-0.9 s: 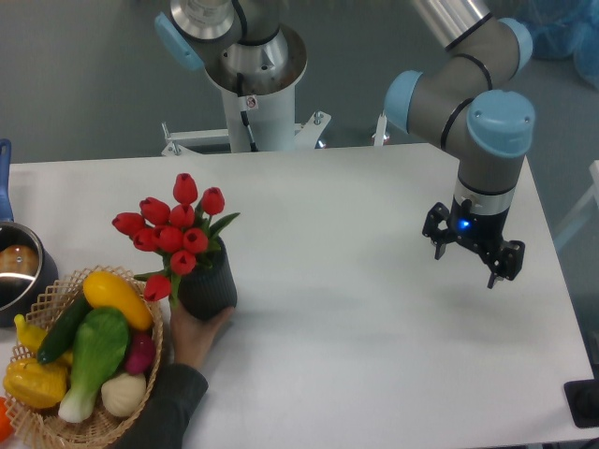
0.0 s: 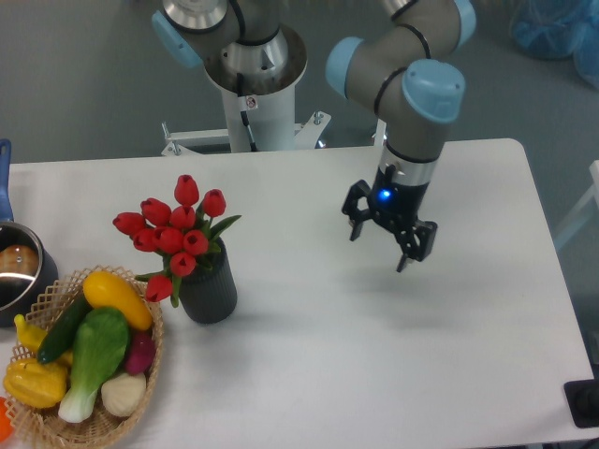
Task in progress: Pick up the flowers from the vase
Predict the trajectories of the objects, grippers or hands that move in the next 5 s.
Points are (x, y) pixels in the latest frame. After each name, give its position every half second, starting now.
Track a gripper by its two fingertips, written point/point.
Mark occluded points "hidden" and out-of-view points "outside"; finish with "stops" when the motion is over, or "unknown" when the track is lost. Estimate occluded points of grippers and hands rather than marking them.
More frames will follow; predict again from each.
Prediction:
red tulip bouquet: (178, 238) (178, 238) (178, 238) (178, 239) (178, 241) (180, 244) (185, 242) (192, 226) (208, 206) (247, 198) (294, 194)
gripper: (402, 267)/(359, 239) (348, 254)/(306, 223) (279, 243)/(242, 206) (242, 249)/(204, 207) (235, 262)/(199, 218) (213, 252)/(202, 238) (211, 240)/(211, 240) (218, 218)/(218, 218) (227, 203)/(227, 203) (252, 176)/(252, 176) (280, 157)/(280, 157)

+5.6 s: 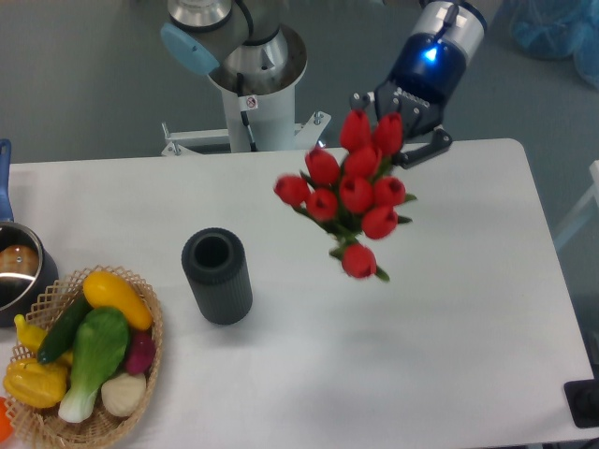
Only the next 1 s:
red tulip bouquet: (350, 189) (411, 222) (472, 255)
gripper: (359, 180)/(359, 180) (422, 211)/(422, 211) (495, 226)/(495, 226)

